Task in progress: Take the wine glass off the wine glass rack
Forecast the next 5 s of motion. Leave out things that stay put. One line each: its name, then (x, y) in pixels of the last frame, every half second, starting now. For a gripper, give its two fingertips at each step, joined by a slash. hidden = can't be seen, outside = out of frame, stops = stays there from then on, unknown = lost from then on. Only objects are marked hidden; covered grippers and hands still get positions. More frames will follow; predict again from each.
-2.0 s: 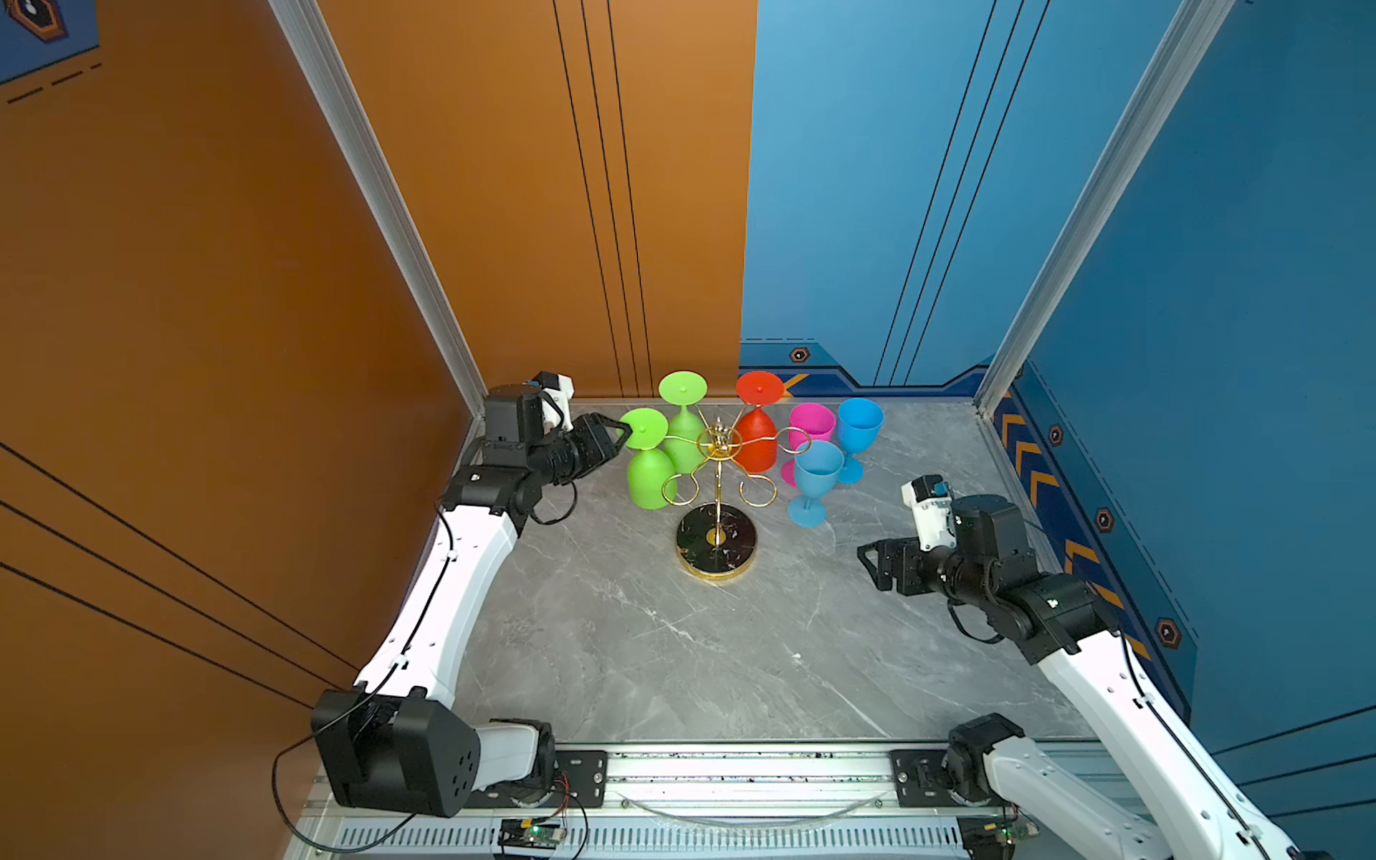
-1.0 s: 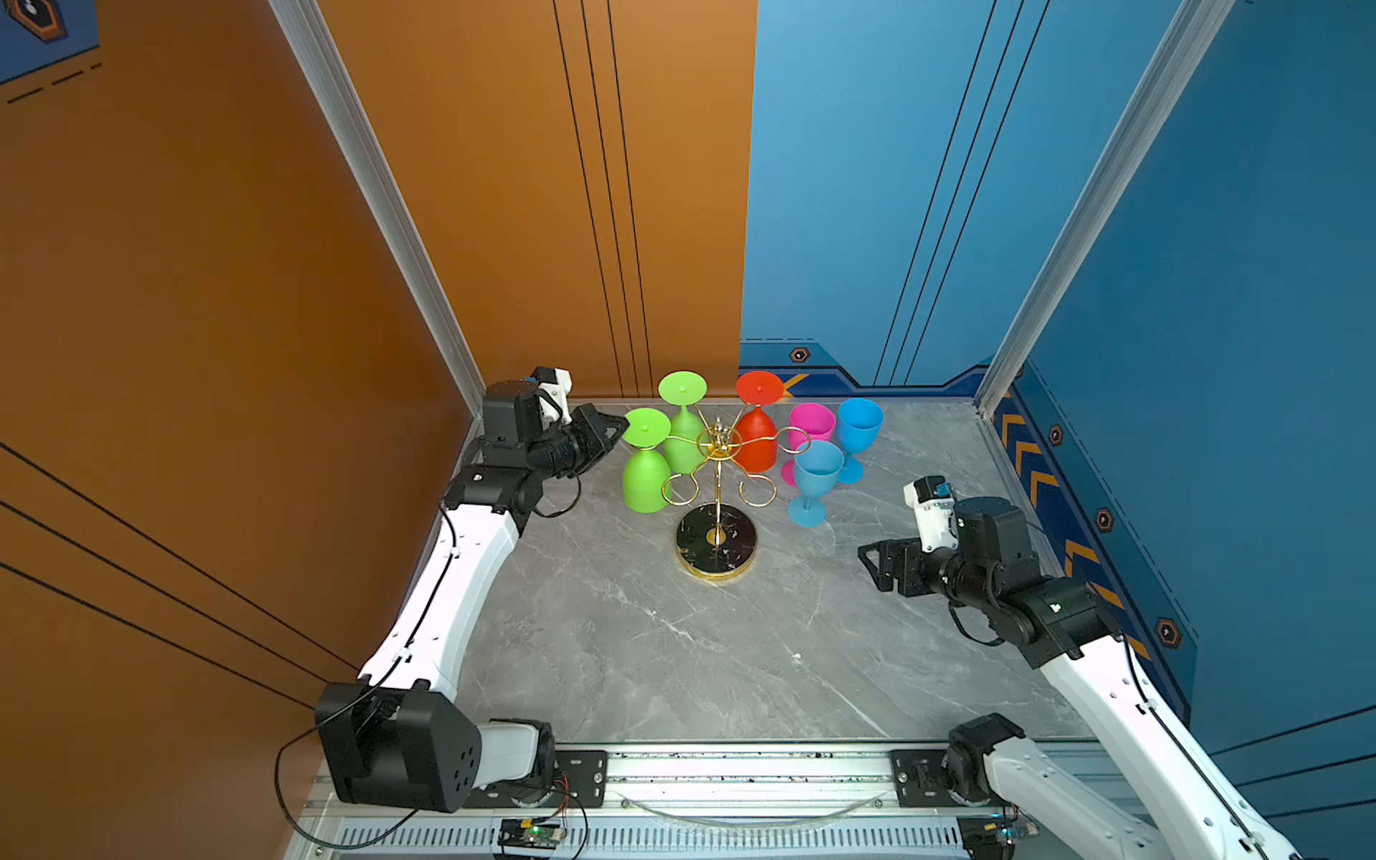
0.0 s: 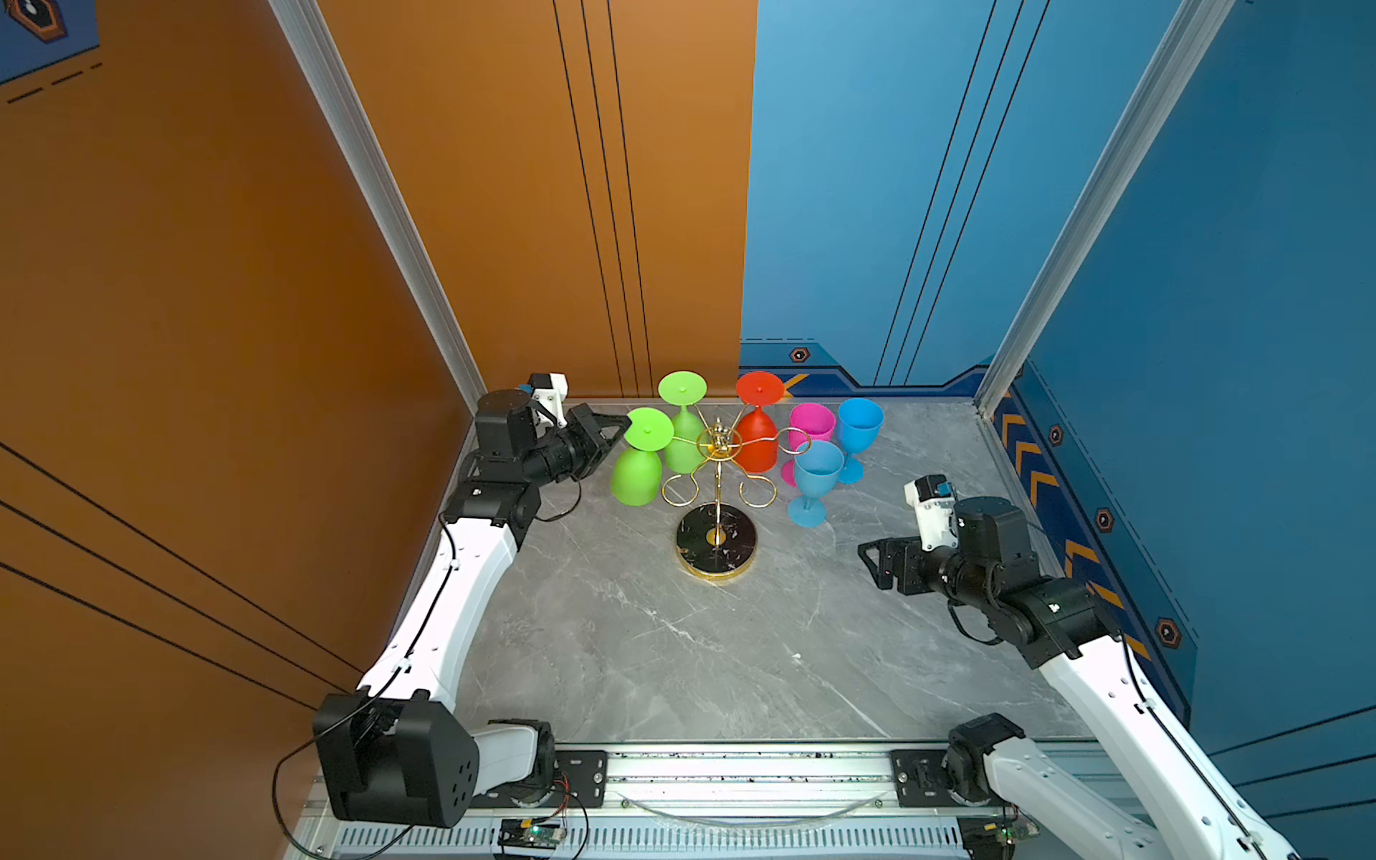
green wine glass: (641, 458) (646, 461) (651, 461) (659, 456) (664, 448) (659, 438) (638, 437) (603, 447) (590, 476) (595, 504) (609, 534)
robot's left gripper: (627, 421)/(628, 420) (630, 423)/(631, 422) (640, 422)/(641, 421) (646, 416)/(647, 414) (648, 404)/(649, 402) (641, 398)/(641, 397) (622, 396)/(623, 395) (586, 409)/(587, 407) (576, 439)/(577, 438) (586, 471)/(587, 469) (602, 496)/(603, 495)

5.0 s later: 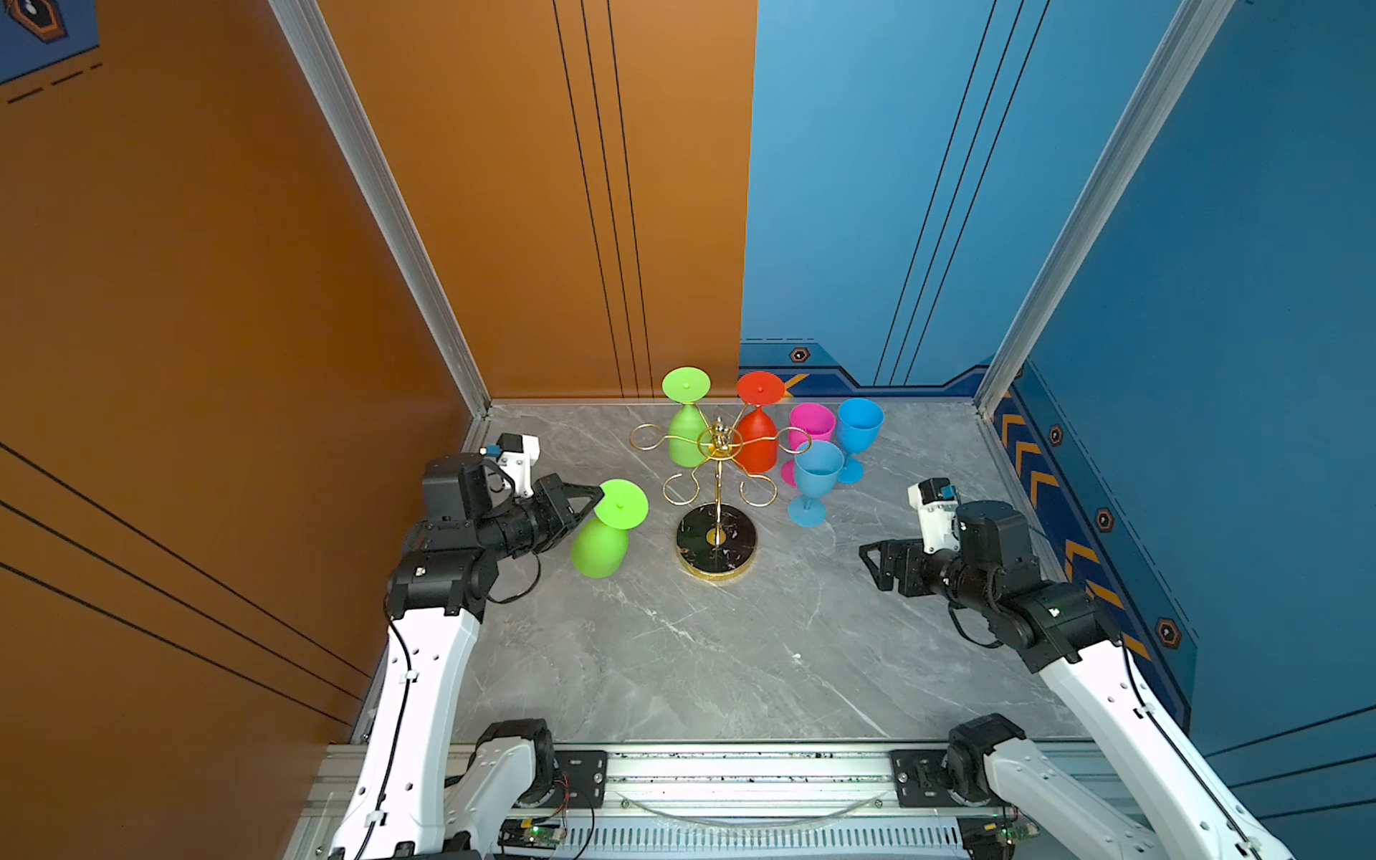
green wine glass: (606, 531) (643, 572) (671, 593) (700, 598) (723, 600) (732, 593) (738, 585) (746, 585) (753, 589) (763, 584) (772, 579)
robot's left gripper: (601, 493)/(602, 492) (647, 535)/(648, 534) (683, 563)/(684, 563) (714, 583)/(715, 583) (742, 600)/(743, 602) (754, 619)/(756, 622) (763, 633)/(764, 636) (761, 653)/(762, 656) (756, 671)/(755, 673) (756, 665)/(755, 668) (760, 657)/(759, 659)
robot's right gripper: (862, 551)/(908, 548) (861, 551)/(908, 548) (860, 551)/(906, 548) (860, 551)/(906, 548) (860, 551)/(906, 548) (860, 552)/(906, 549) (848, 557)/(892, 555) (837, 551)/(876, 548) (826, 533)/(858, 533) (815, 526)/(837, 528) (806, 526)/(822, 527)

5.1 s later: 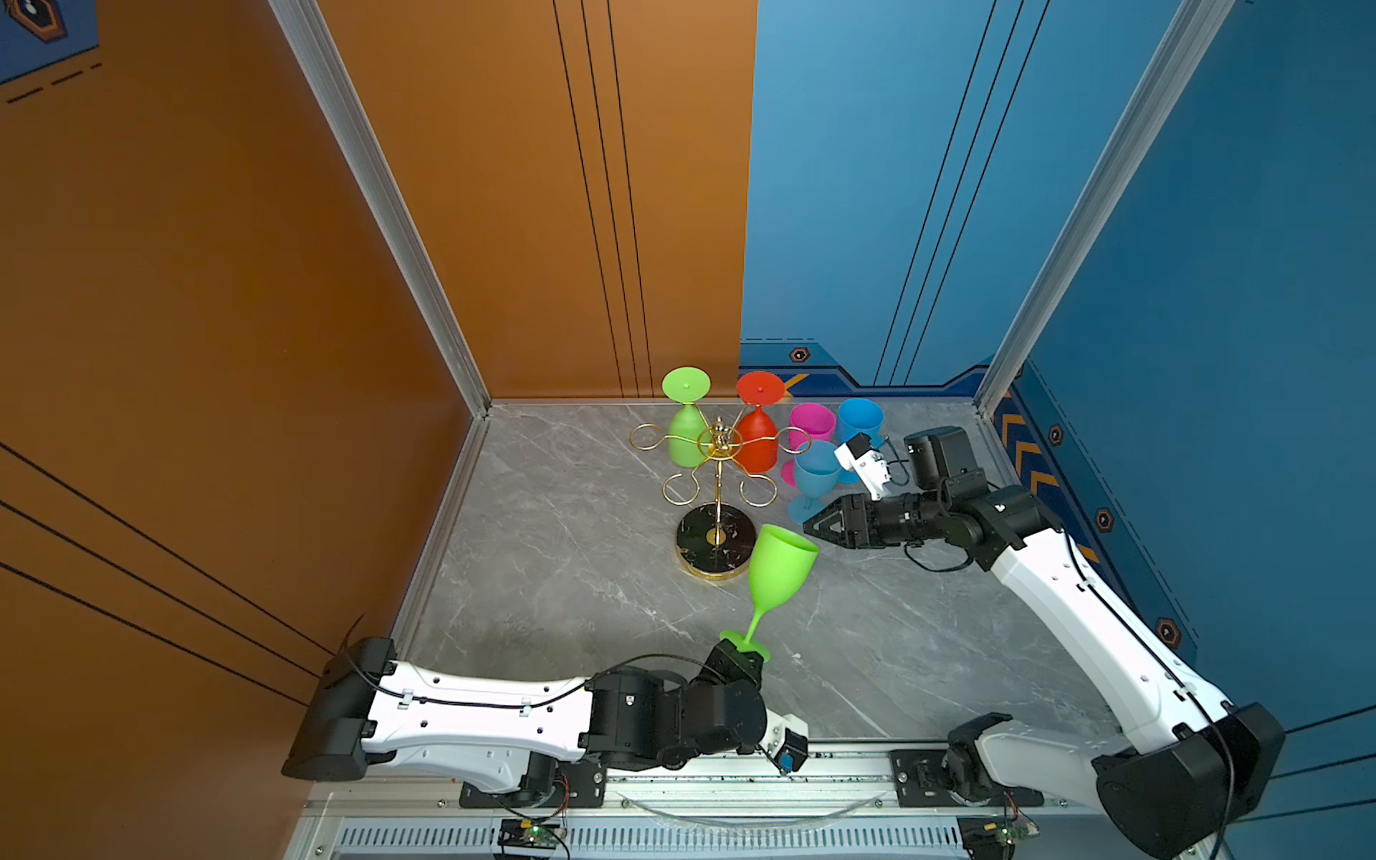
green wine glass: (774, 578) (777, 575) (778, 575) (781, 576) (784, 575) (796, 568) (820, 559) (844, 545) (864, 525) (873, 501) (876, 487)
robot's left gripper: (759, 657)/(758, 659) (758, 647)/(756, 649) (755, 646)/(754, 648) (756, 646)/(753, 649) (761, 641)/(752, 655) (767, 633)/(756, 665) (758, 614)/(763, 662) (720, 587)/(745, 636) (667, 564)/(710, 607) (621, 552)/(674, 582) (600, 552)/(655, 575)
robot's right gripper: (805, 528)/(820, 529) (801, 536)/(812, 536) (805, 538)/(807, 538) (807, 540)/(808, 540) (810, 542)/(811, 542) (825, 533)/(826, 533) (852, 525)/(854, 525) (878, 514)/(880, 514) (898, 498)/(900, 498) (907, 475)/(909, 475) (912, 465)/(914, 465)

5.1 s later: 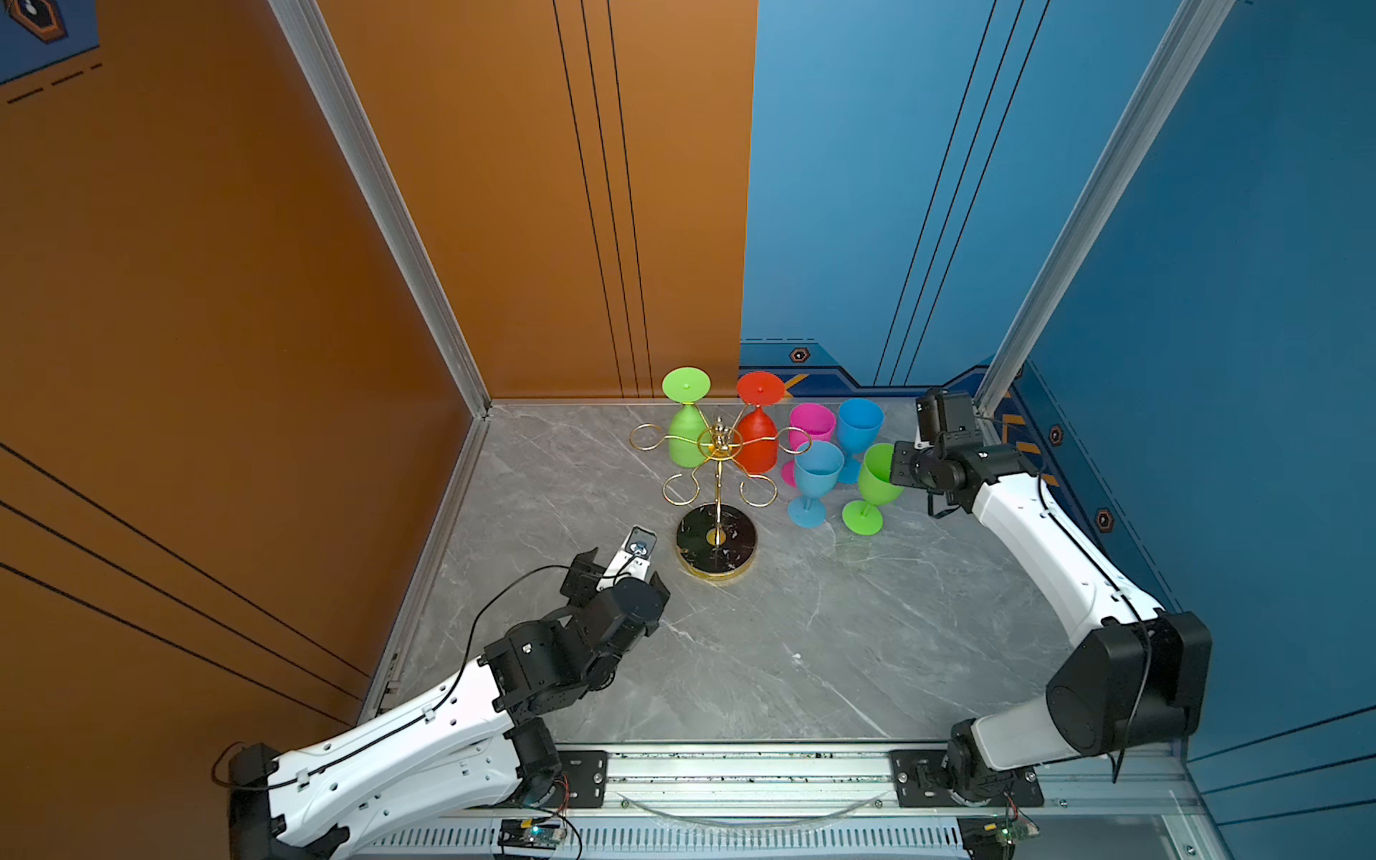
robot's left gripper: (597, 551)/(651, 574) (586, 549)/(641, 569) (584, 549)/(640, 569) (581, 549)/(638, 568) (580, 548)/(638, 567) (580, 548)/(637, 566) (565, 542)/(623, 553) (545, 540)/(604, 542) stops
robot's right gripper: (911, 463)/(913, 464) (905, 456)/(906, 457) (898, 458)/(899, 458) (896, 458)/(897, 458) (893, 458)/(900, 459) (883, 454)/(910, 457) (887, 439)/(936, 444) (864, 433)/(908, 436) (830, 416)/(862, 418) (805, 400)/(826, 409) (782, 386)/(795, 396)

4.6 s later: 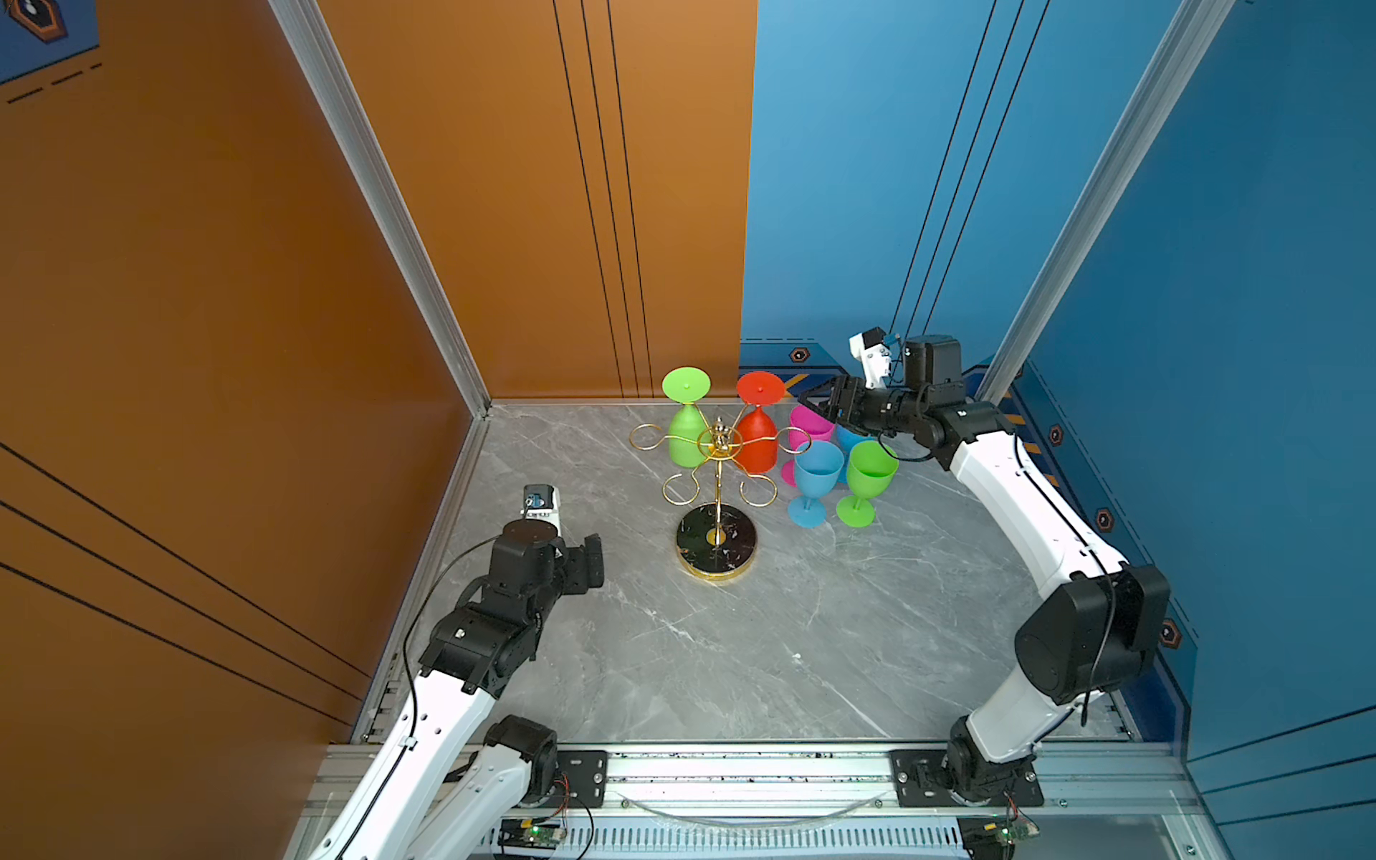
red wine glass: (757, 426) (757, 426) (758, 423) (761, 411) (761, 403) (757, 403) (754, 406) (750, 413) (754, 417) (763, 421) (787, 415)
robot's right gripper: (801, 397)/(819, 406) (778, 384)/(790, 394) (773, 386)/(780, 393) (775, 384)/(777, 386) (773, 375)/(774, 376) (770, 376)/(771, 377) (768, 379)/(768, 380) (763, 389)/(764, 389) (762, 400)/(763, 401) (776, 400)/(776, 400) (798, 395)/(799, 395)

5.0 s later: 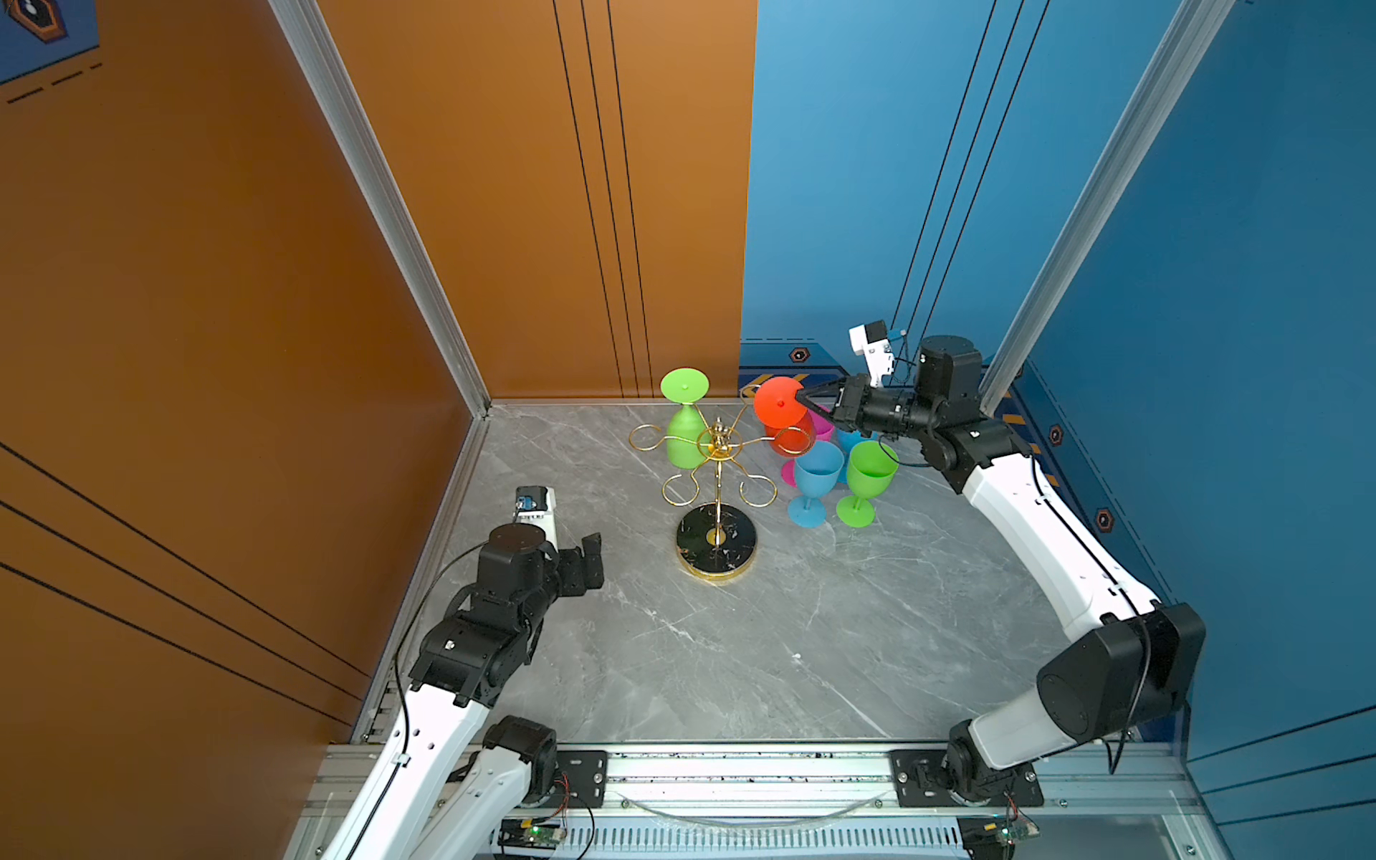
red wine glass: (787, 415) (815, 415) (839, 448) (862, 482) (850, 515) (833, 546) (811, 565) (796, 573) (785, 577) (776, 582) (771, 586)
robot's left gripper: (538, 540)/(598, 538) (545, 538)/(603, 537) (557, 539)/(613, 539) (572, 540)/(626, 543) (590, 540)/(641, 544) (625, 554)/(666, 562) (667, 568)/(696, 583) (711, 583)/(729, 606) (730, 593)/(742, 613) (743, 600)/(751, 617) (749, 606)/(754, 616)
robot's right gripper: (798, 395)/(799, 395) (828, 396)/(828, 397) (853, 422)/(854, 422) (869, 466)/(870, 467) (862, 508)/(863, 508) (841, 536)/(842, 536) (818, 561)/(819, 560) (801, 573)/(802, 573) (793, 578)/(793, 577) (785, 583)/(785, 582) (780, 588)/(781, 587)

